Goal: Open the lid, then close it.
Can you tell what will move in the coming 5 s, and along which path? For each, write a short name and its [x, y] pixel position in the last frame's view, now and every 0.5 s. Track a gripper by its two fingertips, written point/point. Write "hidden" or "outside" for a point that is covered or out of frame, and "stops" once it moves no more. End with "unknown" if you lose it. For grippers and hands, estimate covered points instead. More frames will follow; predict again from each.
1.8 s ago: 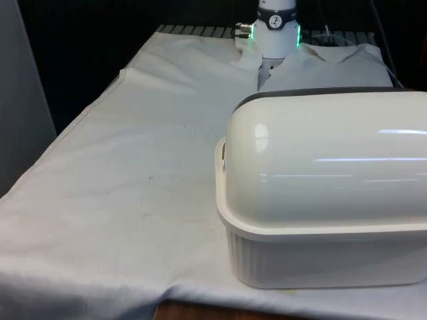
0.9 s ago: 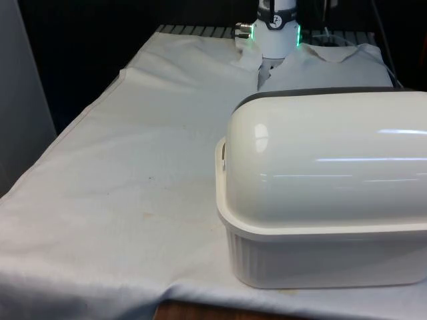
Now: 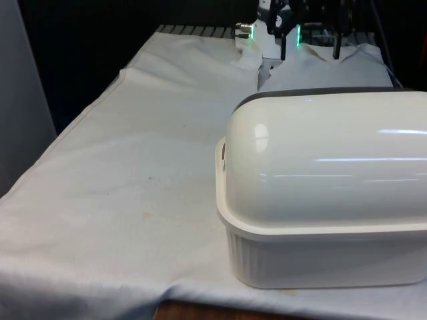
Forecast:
black two-finger gripper: [283, 60]/[336, 59] [286, 79]/[338, 79] [283, 98]/[334, 96] [293, 103]/[324, 102] [303, 109]/[314, 109] [308, 109]/[315, 109] [313, 109]/[320, 109] [314, 109]/[321, 109] [314, 110]/[321, 110] [316, 105]/[322, 105] [318, 99]/[324, 99]

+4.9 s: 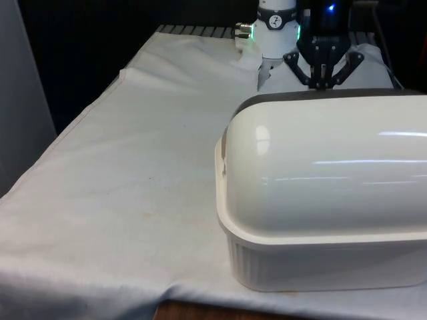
translucent gray lid with copper handle: [330, 111] [333, 113] [337, 115] [338, 118] [340, 121] stops
black two-finger gripper: [318, 101]/[324, 101] [321, 92]/[327, 92] [324, 83]/[330, 83] [327, 72]/[333, 72] [330, 62]/[336, 62] [334, 47]/[342, 47] [340, 28]/[350, 27] [334, 13]/[366, 13] [321, 11]/[391, 11] [325, 23]/[404, 24] [328, 44]/[406, 46]

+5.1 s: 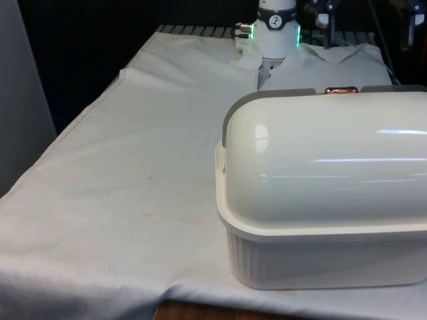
translucent gray lid with copper handle: [341, 123] [341, 123] [341, 123] [341, 123] [340, 121] [339, 118] [336, 114] [333, 111] [329, 110] [326, 111] [326, 112]
black two-finger gripper: [328, 48]/[406, 50] [349, 65]/[386, 65] [359, 79]/[372, 79] [357, 92]/[365, 92] [353, 95]/[360, 95] [349, 96]/[355, 96] [342, 95]/[348, 95] [335, 96]/[340, 96] [329, 99]/[335, 99] [325, 105]/[330, 105] [317, 99]/[323, 99]

